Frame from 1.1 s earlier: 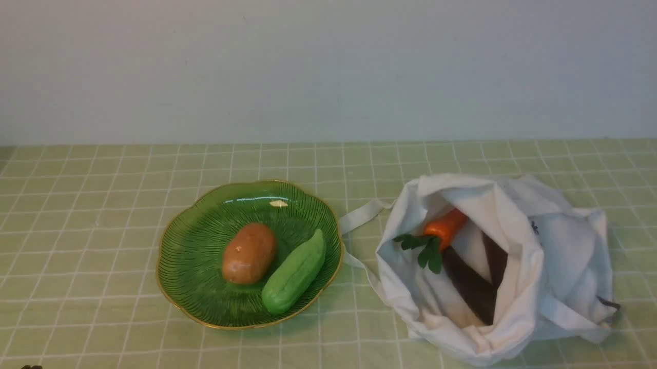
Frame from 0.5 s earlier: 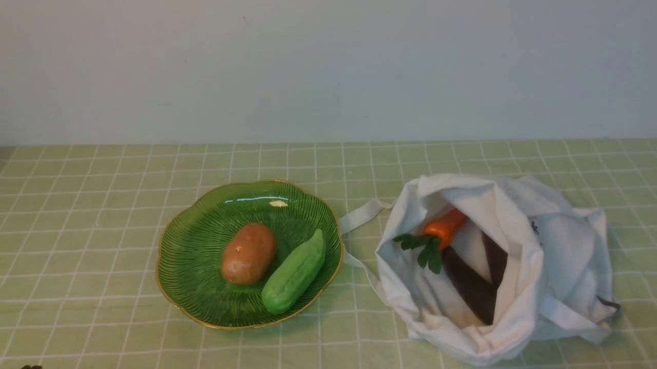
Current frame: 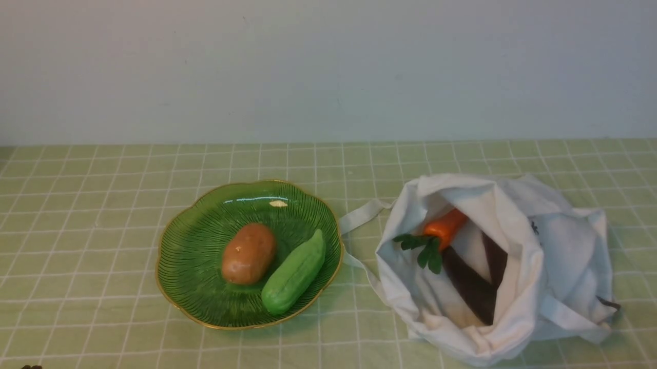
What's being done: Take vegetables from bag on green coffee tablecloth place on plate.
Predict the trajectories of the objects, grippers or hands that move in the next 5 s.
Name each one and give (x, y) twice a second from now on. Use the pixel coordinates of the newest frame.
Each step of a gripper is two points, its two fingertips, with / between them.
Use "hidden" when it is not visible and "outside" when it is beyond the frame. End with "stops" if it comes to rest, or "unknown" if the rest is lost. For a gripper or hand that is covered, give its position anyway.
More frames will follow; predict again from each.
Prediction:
orange carrot with green leaves: (436, 235) (436, 235) (436, 235) (436, 235) (436, 235) hidden hidden (423, 207) (381, 211) (292, 197) hidden
robot's right gripper: outside outside outside (638, 245)/(639, 245) (475, 223)/(479, 222) (414, 249)/(450, 237) (413, 252)/(447, 240) (439, 235)/(440, 234) (390, 226)/(390, 226) (274, 193)/(274, 192) (287, 239)/(293, 234)

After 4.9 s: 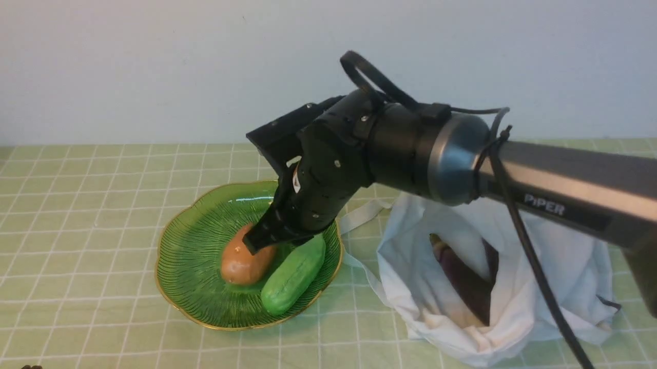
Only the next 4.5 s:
robot's right gripper: (287, 234)/(291, 232) (270, 216)/(311, 193) (411, 131)/(416, 128) (652, 130)/(652, 130) outside outside outside outside stops

